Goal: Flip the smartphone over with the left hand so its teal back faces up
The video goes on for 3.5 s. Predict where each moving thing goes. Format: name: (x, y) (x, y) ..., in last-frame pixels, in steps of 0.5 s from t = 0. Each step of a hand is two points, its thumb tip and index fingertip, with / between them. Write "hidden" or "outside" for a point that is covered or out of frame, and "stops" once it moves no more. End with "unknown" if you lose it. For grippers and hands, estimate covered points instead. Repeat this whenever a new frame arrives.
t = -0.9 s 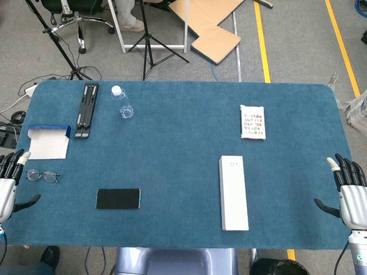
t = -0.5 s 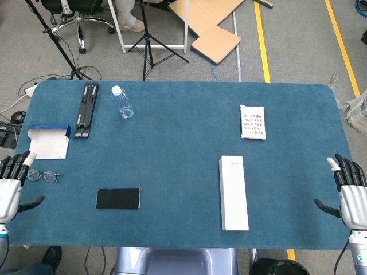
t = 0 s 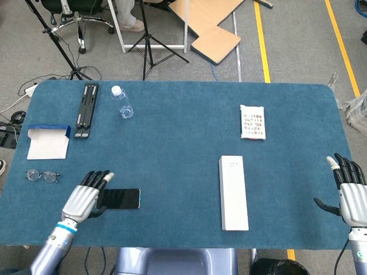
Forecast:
smartphone with teal back: (118, 199) (118, 199) (118, 199) (119, 197) (118, 192) (118, 187) (119, 167) (120, 159)
left hand: (106, 207)/(113, 174) (114, 212)/(123, 180) (116, 211)/(125, 180) (117, 208)/(126, 180) (114, 200)/(124, 184) (114, 190)/(124, 182) (117, 168)/(124, 157) (119, 156)/(123, 133)

